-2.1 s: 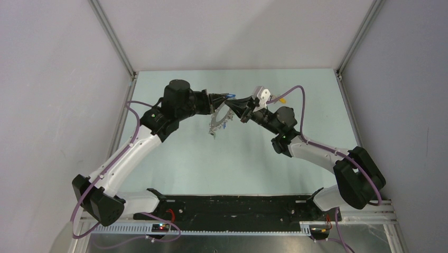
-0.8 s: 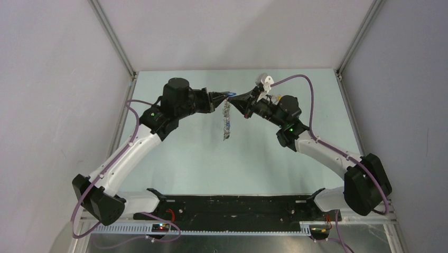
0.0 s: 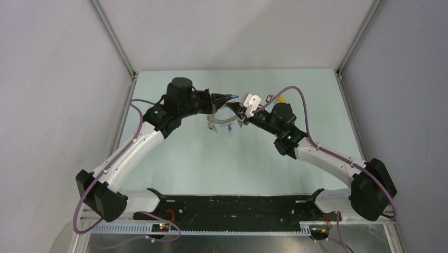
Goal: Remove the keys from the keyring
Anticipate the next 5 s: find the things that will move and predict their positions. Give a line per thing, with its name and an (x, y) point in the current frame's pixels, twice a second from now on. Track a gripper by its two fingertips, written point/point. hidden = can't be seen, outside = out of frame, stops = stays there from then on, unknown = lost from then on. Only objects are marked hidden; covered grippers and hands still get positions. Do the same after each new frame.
large metal keyring with tagged keys: (223, 115) (226, 113) (225, 114) (230, 112) (232, 114) (238, 117) (228, 118) (223, 116) (224, 113) (230, 116) (227, 112)
robot's right gripper: (226, 104)/(226, 104) (227, 103)/(227, 103) (229, 98)/(229, 98) (231, 95)/(231, 95) (235, 95)/(235, 95) (239, 99)/(239, 99) (238, 108)/(241, 105) (234, 104)/(237, 98) (228, 100)/(231, 94) (226, 96)/(227, 95) (229, 97)/(229, 97)

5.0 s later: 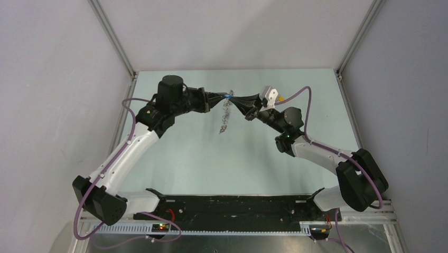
large metal keyring with tagged keys: (227, 112) (229, 116) (222, 111) (227, 113) (225, 111) (224, 111) (225, 111) (221, 108) (225, 115) (220, 125) (221, 128)
key with blue tag: (227, 96) (229, 102) (225, 98) (224, 95) (224, 95) (224, 95) (224, 96) (223, 95) (223, 96) (221, 112) (218, 110)
robot's left gripper: (225, 94)/(225, 94) (227, 100)/(227, 100) (223, 95)/(223, 95) (222, 94)/(222, 94) (222, 94)/(222, 94) (222, 93)/(222, 93) (222, 94)/(222, 94) (222, 94)/(222, 94) (222, 95)/(222, 95) (220, 109)/(220, 109) (216, 107)/(216, 107)
robot's right gripper: (230, 97)/(230, 97) (235, 105)/(235, 105) (236, 111)/(241, 104) (229, 99)/(233, 92) (223, 101)/(228, 93) (219, 99)/(225, 90) (219, 99)/(221, 96) (221, 108)/(229, 93) (232, 104)/(240, 90) (237, 105)/(244, 93) (231, 118)/(235, 108)

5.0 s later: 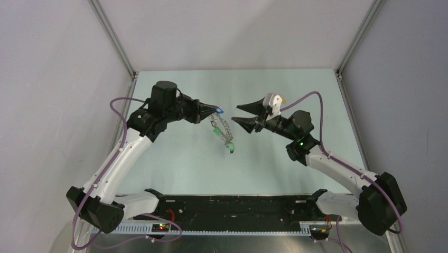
large metal keyring with tagged keys: (222, 129) (215, 117) (213, 112) (214, 114) (212, 113) (210, 112) (208, 110) (219, 114) (215, 112) (208, 111) (213, 113)
key with blue tag: (218, 110) (217, 103) (217, 100) (215, 96) (213, 95) (213, 94) (212, 94) (215, 97) (215, 96) stops
robot's left gripper: (217, 108)/(217, 108) (214, 99)/(214, 99) (213, 97)/(213, 97) (212, 96)/(212, 96) (210, 94)/(210, 94) (210, 94)/(210, 94) (210, 93)/(210, 93) (211, 97)/(211, 97) (212, 95)/(212, 95) stops
robot's right gripper: (232, 116)/(237, 106) (219, 133)/(221, 124) (217, 122)/(222, 113) (214, 121)/(217, 113) (206, 109)/(210, 101) (207, 102)/(210, 96) (208, 97)/(208, 96) (216, 101)/(216, 101) (219, 97)/(219, 97) (226, 105)/(229, 101) (219, 105)/(222, 100)

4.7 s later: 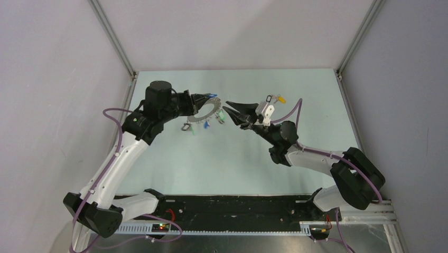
large metal keyring with tagged keys: (204, 110) (212, 112) (209, 111) (207, 110) (207, 112) (211, 114) (213, 111) (220, 119) (220, 126) (218, 114) (210, 117)
key with blue tag: (212, 95) (212, 94) (212, 93) (211, 93) (210, 94) (209, 96) (213, 95) (218, 104) (219, 110) (215, 101) (210, 99)
robot's left gripper: (209, 95)/(209, 95) (209, 93)/(209, 93) (209, 93)/(209, 93) (209, 93)/(209, 93) (205, 93)/(205, 93) (206, 94)/(206, 94) (211, 95)/(211, 95) (220, 101)/(220, 101) (221, 109)/(221, 109) (217, 94)/(217, 94) (210, 93)/(210, 93)
robot's right gripper: (223, 106)/(226, 102) (214, 103)/(218, 96) (208, 102)/(212, 96) (204, 98)/(206, 94) (208, 97)/(208, 97) (213, 98)/(213, 98) (214, 98)/(214, 98) (222, 110)/(222, 110) (221, 122)/(221, 122) (220, 134)/(217, 125) (233, 123)/(236, 110)

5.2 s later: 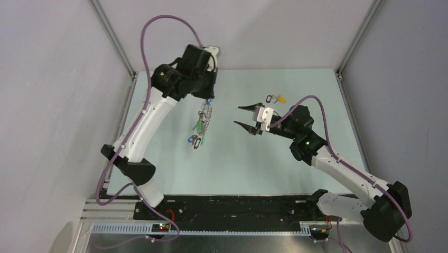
large metal keyring with tagged keys: (204, 122) (226, 109) (219, 128) (222, 130) (229, 128) (230, 126) (225, 129) (228, 128) (227, 131) (230, 129) (222, 134)
robot's left gripper: (212, 93)/(212, 93) (218, 100)/(218, 100) (218, 113)/(218, 113) (224, 110)/(224, 110) (228, 112)/(228, 112) stops
robot's right gripper: (234, 121)/(237, 108) (237, 113)/(241, 102) (237, 106)/(239, 96) (231, 103)/(231, 94) (227, 112)/(225, 102) (228, 117)/(224, 107) (227, 118)/(222, 108) (230, 118)/(224, 107) (231, 111)/(227, 100) (225, 115)/(220, 106) (222, 116)/(219, 112)

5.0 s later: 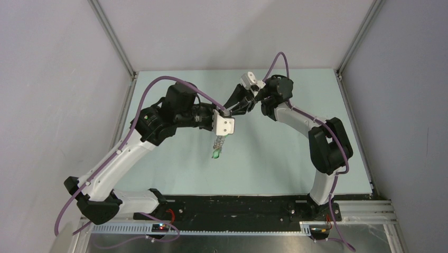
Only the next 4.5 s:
large metal keyring with tagged keys: (222, 133) (223, 134) (225, 132) (225, 129) (225, 128) (224, 131) (222, 134) (232, 132) (230, 133) (231, 136)
robot's right gripper: (222, 116)/(219, 111) (223, 118)/(219, 112) (222, 114)/(222, 114) (222, 109)/(222, 109) (220, 103)/(220, 103) (234, 103)/(238, 99) (227, 114)/(230, 107) (227, 121)/(229, 113) (225, 120)/(225, 111) (226, 121)/(225, 111)

